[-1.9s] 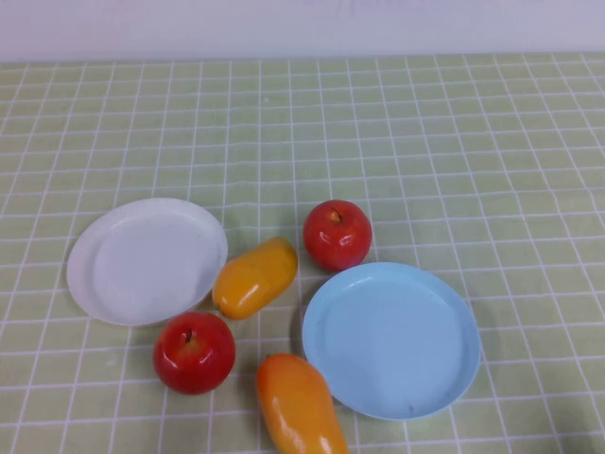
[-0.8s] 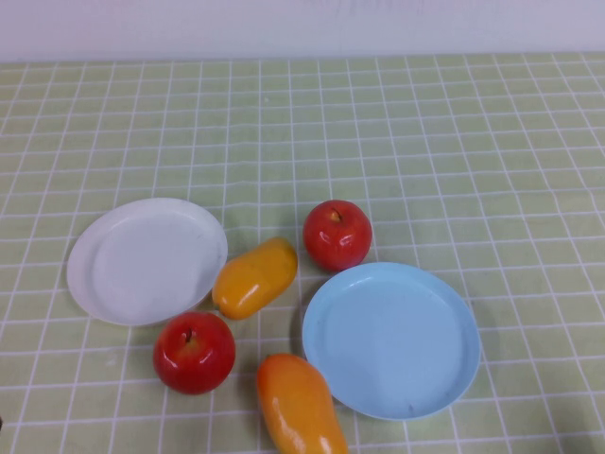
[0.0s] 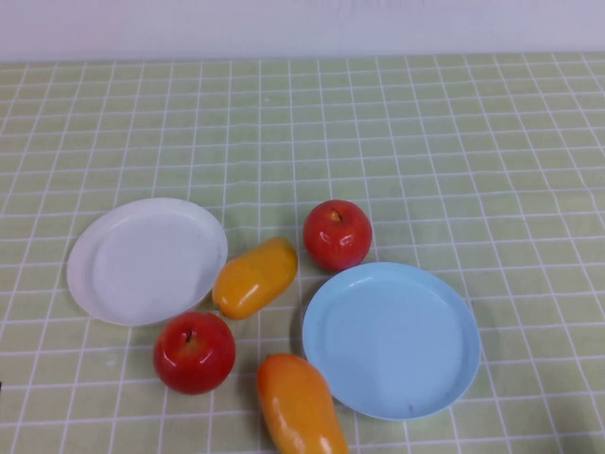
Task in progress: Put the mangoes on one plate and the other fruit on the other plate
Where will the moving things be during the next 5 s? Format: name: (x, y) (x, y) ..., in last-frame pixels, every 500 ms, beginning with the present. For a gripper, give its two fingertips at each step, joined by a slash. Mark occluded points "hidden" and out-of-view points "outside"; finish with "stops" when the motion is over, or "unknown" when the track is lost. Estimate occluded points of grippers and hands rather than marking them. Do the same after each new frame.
red apple: (194, 352) (194, 352) (194, 352) (194, 352) (194, 352) (194, 352) (193, 352) (195, 352) (198, 353) (203, 353) (206, 354)
robot's left gripper: outside (38, 348)/(38, 348) (157, 339)/(157, 339) (196, 321)/(197, 322) (173, 285)/(216, 341) (185, 308)/(221, 362) (181, 314)/(215, 369) (182, 315)/(214, 370) (186, 324)/(209, 362) (173, 311)/(191, 341) (130, 280)/(147, 299)

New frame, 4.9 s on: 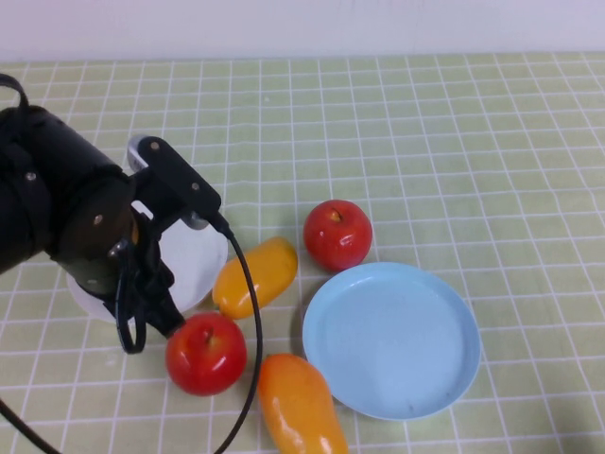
red apple: (206, 354) (205, 353) (195, 354) (192, 351) (190, 348) (188, 346) (187, 342) (181, 347) (161, 305) (121, 281) (121, 262)
robot's left gripper: (127, 276)/(144, 295) (150, 302)/(193, 353) (176, 322)/(219, 371) (177, 322)/(217, 371) (174, 316)/(213, 366) (168, 311)/(206, 362) (172, 314)/(207, 362) (173, 317)/(203, 356) (158, 289)/(190, 323) (104, 251)/(141, 274) (88, 250)/(148, 277)

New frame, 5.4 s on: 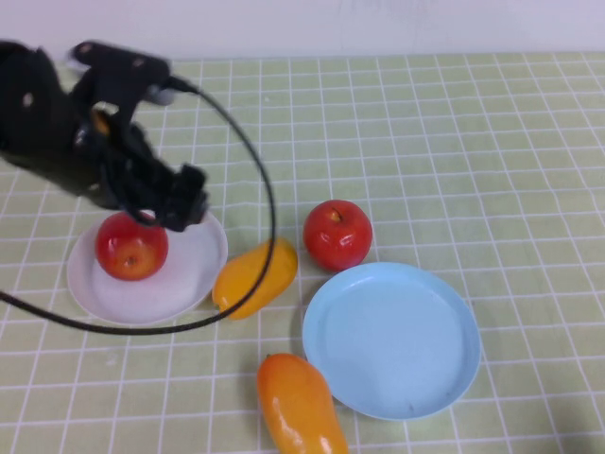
red apple: (131, 245) (131, 244) (124, 252) (115, 266) (102, 271) (95, 263) (103, 274) (107, 278) stops
red apple: (337, 235) (337, 235) (337, 235) (338, 234) (340, 233) (339, 228) (281, 196) (202, 193) (180, 218) (185, 234) (188, 245)
robot's left gripper: (138, 188)/(200, 211) (286, 176)/(334, 215) (310, 189)/(353, 225) (319, 198)/(362, 232) (325, 203)/(367, 236) (328, 205)/(365, 233) (294, 132)/(336, 165) (174, 146)/(223, 172) (159, 191)/(204, 211) (152, 173)/(207, 197) (148, 101)/(160, 105)

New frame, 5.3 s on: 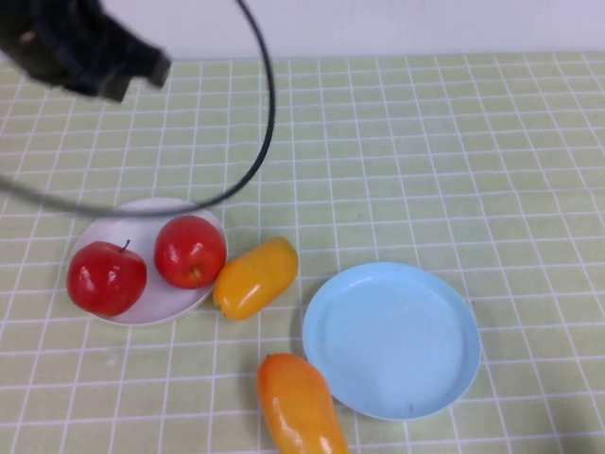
robot's left gripper: (109, 90)/(110, 90) (25, 236)/(25, 236) (13, 348)/(14, 348) outside outside outside stops
robot's right gripper: outside outside outside outside outside outside outside outside outside (586, 353)/(586, 353) (348, 400)/(376, 383)

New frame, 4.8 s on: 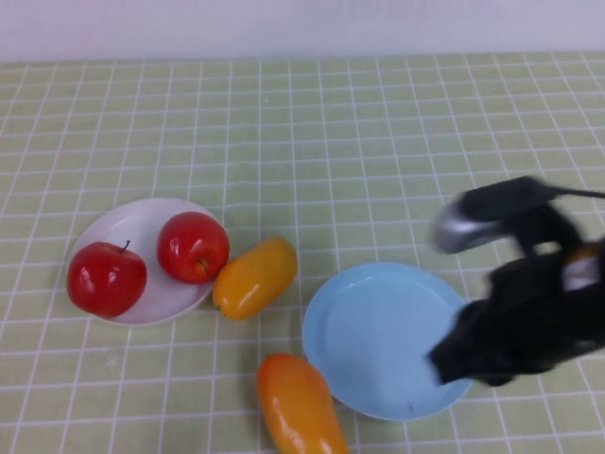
orange mango: (301, 410) (301, 410) (303, 408) (334, 359) (364, 311) (378, 315) (392, 318) (400, 322) (397, 325) stops
yellow-orange mango: (255, 277) (255, 277) (255, 277) (255, 277) (255, 277) (255, 277) (255, 277) (256, 276) (259, 273) (263, 271) (275, 267)
robot's right gripper: (444, 363)/(448, 361) (271, 417)/(336, 384) (275, 428)/(336, 393) (279, 414)/(323, 386) (337, 332)/(384, 311) (351, 351)/(410, 325) (275, 267)/(343, 257) (236, 263)/(297, 272) (237, 260)/(295, 274) (244, 262)/(287, 271) (248, 264)/(291, 269)

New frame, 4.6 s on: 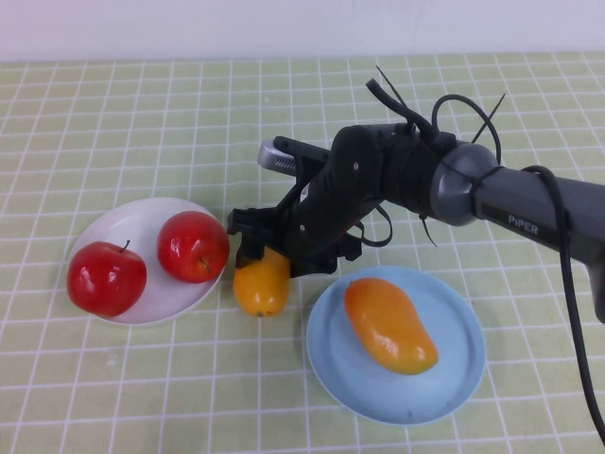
orange mango: (389, 325) (396, 325) (396, 325) (400, 323) (403, 321) (408, 318) stops
yellow-orange mango: (264, 270) (278, 266) (354, 305) (367, 348) (375, 367) (370, 364) (368, 360) stops
robot's right gripper: (244, 262)/(286, 271) (256, 256)/(299, 259) (326, 299)/(375, 283) (330, 355)/(376, 333) (347, 364)/(393, 339) (342, 367)/(398, 336) (344, 328)/(369, 311) (471, 329)/(472, 328) (556, 417)/(556, 417) (576, 341)/(576, 341) outside

